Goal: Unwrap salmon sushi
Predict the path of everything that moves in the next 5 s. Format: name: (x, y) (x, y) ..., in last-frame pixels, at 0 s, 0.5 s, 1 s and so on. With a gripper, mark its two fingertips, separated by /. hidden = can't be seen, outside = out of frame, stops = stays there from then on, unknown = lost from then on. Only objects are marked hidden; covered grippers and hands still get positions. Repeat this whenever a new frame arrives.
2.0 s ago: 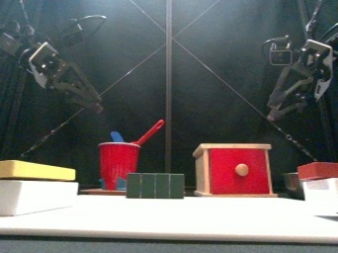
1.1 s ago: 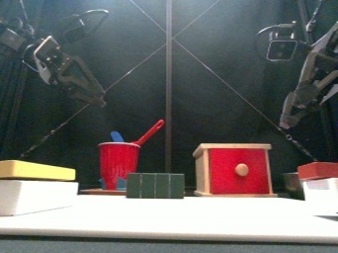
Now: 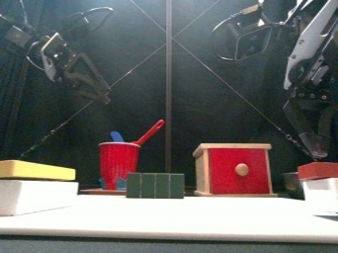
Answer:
toy salmon sushi: (329, 187) (329, 187) (329, 187) (329, 187) (328, 187) (327, 186) (327, 186) (304, 177) (282, 169) (268, 158) (255, 147)
green toy seaweed wrap: hidden hidden hidden hidden hidden hidden hidden hidden (276, 151) (264, 141) (253, 131)
left gripper: (109, 90)/(109, 102) (105, 92)/(105, 103) (103, 95)/(103, 106) (103, 96)/(103, 107) (102, 98)/(102, 108) (101, 99)/(101, 110) (100, 100)/(100, 111) (103, 95)/(102, 107) (106, 91)/(105, 103) (109, 96)/(107, 108) (111, 101)/(110, 113)
right gripper: (321, 156)/(316, 157) (335, 171)/(316, 168) (336, 187)/(320, 182) (336, 189)/(320, 183) (336, 189)/(320, 183) (336, 188)/(321, 182) (336, 186)/(321, 182) (309, 169)/(292, 166) (279, 152)/(264, 151) (266, 142)/(254, 142) (253, 133)/(244, 133)

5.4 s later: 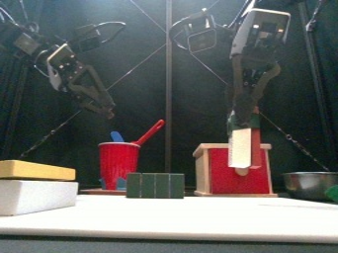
toy salmon sushi: (244, 138) (216, 118) (196, 107) (185, 101) (182, 102) (181, 105) (178, 110) (173, 110) (153, 91) (121, 76) (97, 80)
green toy seaweed wrap: (243, 124) (216, 105) (199, 93) (189, 87) (188, 85) (191, 85) (199, 88) (230, 112) (238, 140) (198, 147) (137, 146)
left gripper: (113, 105)/(112, 117) (146, 101)/(144, 114) (166, 95)/(163, 110) (178, 101)/(170, 113) (182, 106)/(172, 116) (179, 113)/(169, 120) (175, 119)/(165, 124) (169, 119)/(159, 123) (150, 99)/(141, 104) (117, 81)/(111, 88) (94, 85)/(89, 91)
right gripper: (242, 125)/(236, 126) (213, 105)/(211, 110) (193, 92)/(195, 99) (182, 85)/(185, 93) (181, 83)/(184, 92) (184, 81)/(187, 90) (194, 82)/(196, 92) (227, 106)/(227, 114) (235, 135)/(235, 141) (193, 144)/(196, 149) (129, 143)/(139, 148)

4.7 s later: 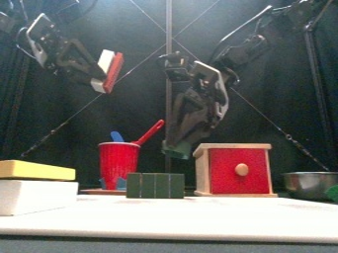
toy salmon sushi: (107, 72) (91, 85) (84, 98) (82, 104) hidden (79, 109) (81, 104) (92, 86) (107, 79) (134, 74) (144, 74)
green toy seaweed wrap: (177, 148) (113, 144) (90, 147) (68, 151) (60, 152) hidden hidden hidden hidden hidden hidden
left gripper: (104, 77)/(99, 84) (89, 90)/(84, 96) (83, 104)/(79, 109) (80, 111)/(76, 116) (79, 114)/(74, 119) (79, 114)/(74, 119) (80, 109)/(76, 114) (90, 90)/(86, 96) (103, 81)/(99, 88) (129, 77)/(123, 86) (141, 78)/(134, 85)
right gripper: (171, 145)/(176, 151) (105, 142)/(117, 146) (81, 142)/(95, 149) (58, 146)/(74, 153) (48, 152)/(66, 159) (56, 148)/(76, 156) (92, 123)/(108, 136) (151, 106)/(158, 122) (191, 84)/(190, 104) (188, 52)/(182, 79) (182, 57)/(177, 84)

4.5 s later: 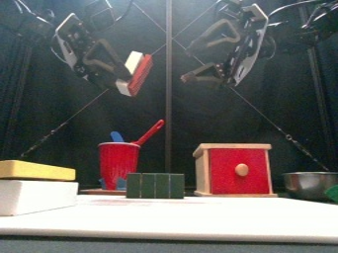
toy salmon sushi: (134, 74) (144, 74) (153, 73) (159, 74) (160, 75) (161, 77) (170, 82) (183, 90) (197, 98) (245, 117) (302, 139)
left gripper: (129, 77)/(123, 86) (141, 78)/(134, 85) (152, 79)/(144, 85) (159, 81)/(151, 85) (160, 82)/(152, 87) (161, 84)/(153, 89) (160, 84)/(152, 91) (157, 83)/(151, 93) (155, 82)/(149, 96) (145, 79)/(141, 95) (129, 81)/(124, 95)
right gripper: (188, 52)/(182, 79) (182, 57)/(177, 84) (177, 62)/(172, 90) (171, 65)/(168, 92) (165, 66)/(165, 88) (159, 66)/(162, 85) (165, 71)/(169, 88) (179, 79)/(184, 94) (192, 87)/(198, 101) (240, 106)/(243, 114) (302, 131)/(291, 135)

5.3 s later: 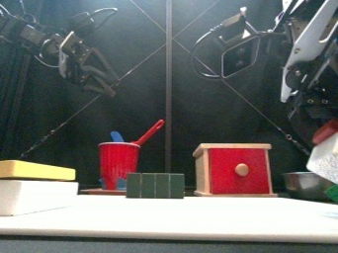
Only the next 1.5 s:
toy salmon sushi: (335, 152) (335, 186) (333, 193) (333, 193)
right gripper: (336, 146)/(320, 148) (336, 182)/(325, 177) (336, 187)/(323, 180) (283, 84)/(253, 121)

